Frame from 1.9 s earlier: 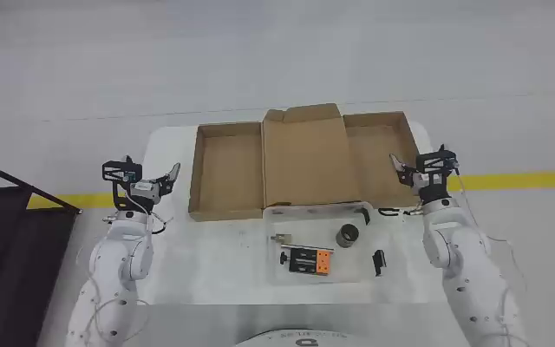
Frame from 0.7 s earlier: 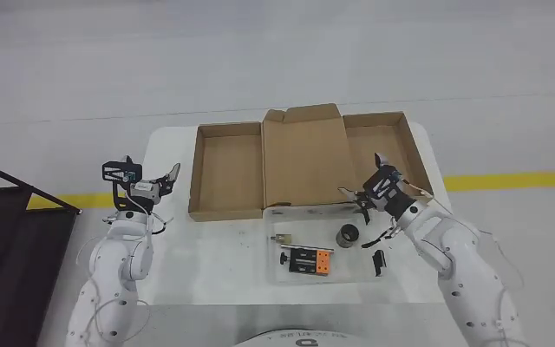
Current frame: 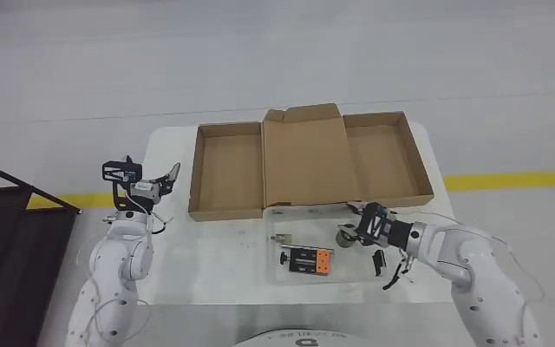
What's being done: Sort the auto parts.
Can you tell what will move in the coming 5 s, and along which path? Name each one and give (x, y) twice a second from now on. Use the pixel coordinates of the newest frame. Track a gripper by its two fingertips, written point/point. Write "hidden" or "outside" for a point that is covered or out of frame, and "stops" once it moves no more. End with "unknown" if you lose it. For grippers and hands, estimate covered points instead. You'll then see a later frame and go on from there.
dark metal cylindrical sleeve: (347, 236) (347, 236) (347, 236) (347, 236) (346, 236) (343, 238) (348, 224) (373, 177) (379, 158) (371, 156) (367, 154)
right gripper: (336, 226)/(347, 203) (343, 232)/(349, 210) (345, 233)/(352, 214) (345, 233)/(350, 215) (343, 233)/(347, 218) (341, 233)/(344, 224) (350, 217)/(353, 210) (381, 169)/(386, 162) (388, 148)/(397, 140) (377, 145)/(392, 135) (371, 147)/(393, 130)

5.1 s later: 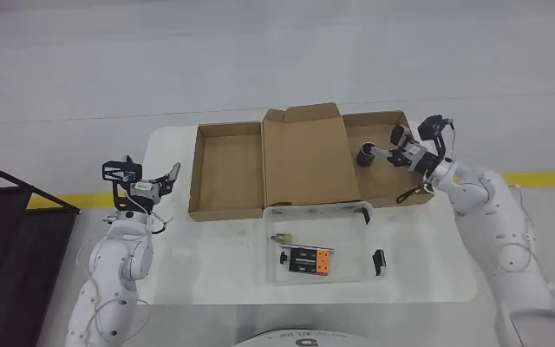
silver metal rod: (307, 247) (307, 247) (307, 247) (307, 247) (307, 247) (307, 247) (307, 247) (307, 242) (309, 225) stops
small brass fitting: (282, 239) (282, 239) (282, 239) (282, 239) (282, 239) hidden hidden hidden (281, 223) stops
left gripper: (127, 155)/(179, 163) (127, 155)/(179, 163) (134, 150)/(187, 161) (217, 168)/(249, 209) (270, 198)/(281, 251) (295, 214)/(301, 260) (310, 227)/(312, 266) (310, 230)/(311, 264) (313, 229)/(315, 264) (315, 232)/(319, 268) (318, 234)/(323, 272)
right gripper: (370, 149)/(395, 128) (366, 187)/(388, 152) stops

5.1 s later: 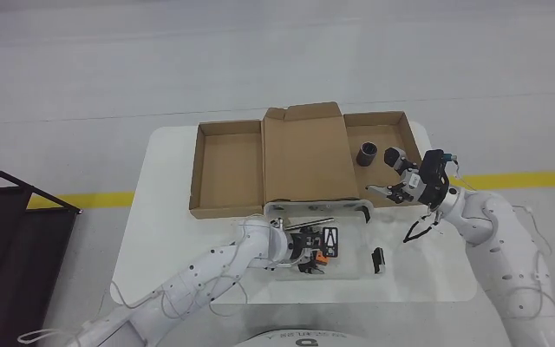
black and orange clamp block: (308, 251) (309, 244) (310, 232) (279, 212) (236, 172) (235, 159) stops
left gripper: (318, 234)/(324, 273) (320, 235)/(323, 258) (320, 223)/(324, 246) (288, 193)/(295, 225) (236, 159)/(251, 181) (231, 150)/(248, 164) (231, 154)/(250, 166) (229, 151)/(254, 165) (223, 146)/(256, 167) (224, 149)/(262, 178) (259, 172)/(288, 212)

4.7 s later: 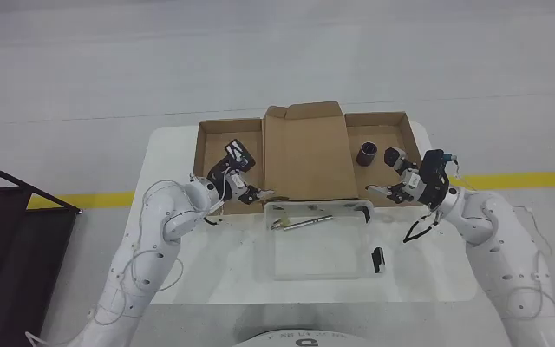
silver metal rod: (308, 222) (308, 222) (308, 223) (308, 223) (310, 228) (313, 232) (313, 228) (313, 230) (308, 218) (294, 196) (253, 175)
left gripper: (238, 158)/(275, 192) (273, 181)/(297, 226) (291, 193)/(308, 233) (308, 205)/(319, 240) (320, 219)/(324, 243) (318, 225)/(320, 233) (319, 223)/(321, 230) (323, 224)/(325, 231) (317, 211)/(319, 218) (297, 189)/(300, 197) (255, 166)/(260, 172)

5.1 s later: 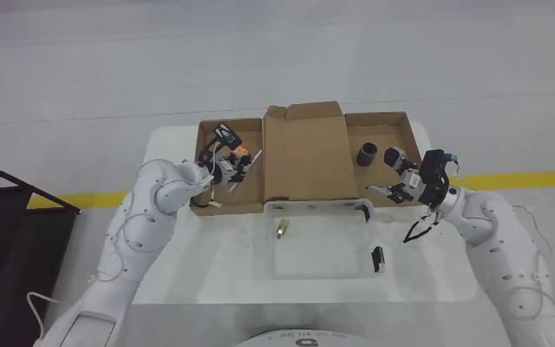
left gripper: (247, 161)/(251, 167) (248, 167)/(252, 172) (244, 154)/(268, 183) (237, 155)/(261, 183) stops
right gripper: (366, 187)/(388, 152) (366, 187)/(388, 152) (366, 187)/(388, 152) (348, 199)/(364, 157) (331, 218)/(340, 174) (314, 241)/(317, 198) (298, 261)/(294, 218) (284, 262)/(281, 218) (277, 258)/(275, 218) (276, 249)/(276, 221) (276, 239)/(277, 227)

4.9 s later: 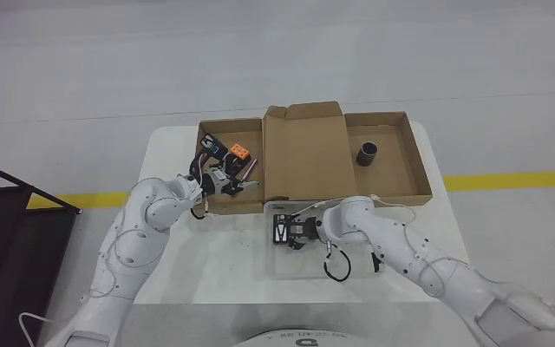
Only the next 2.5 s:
small brass fitting: hidden hidden (278, 232) (313, 201) (348, 171) (369, 157)
right gripper: (277, 239)/(277, 227) (276, 239)/(277, 227) (273, 237)/(276, 226) (309, 205)/(313, 195) (344, 174)/(349, 164) (364, 159)/(371, 152)

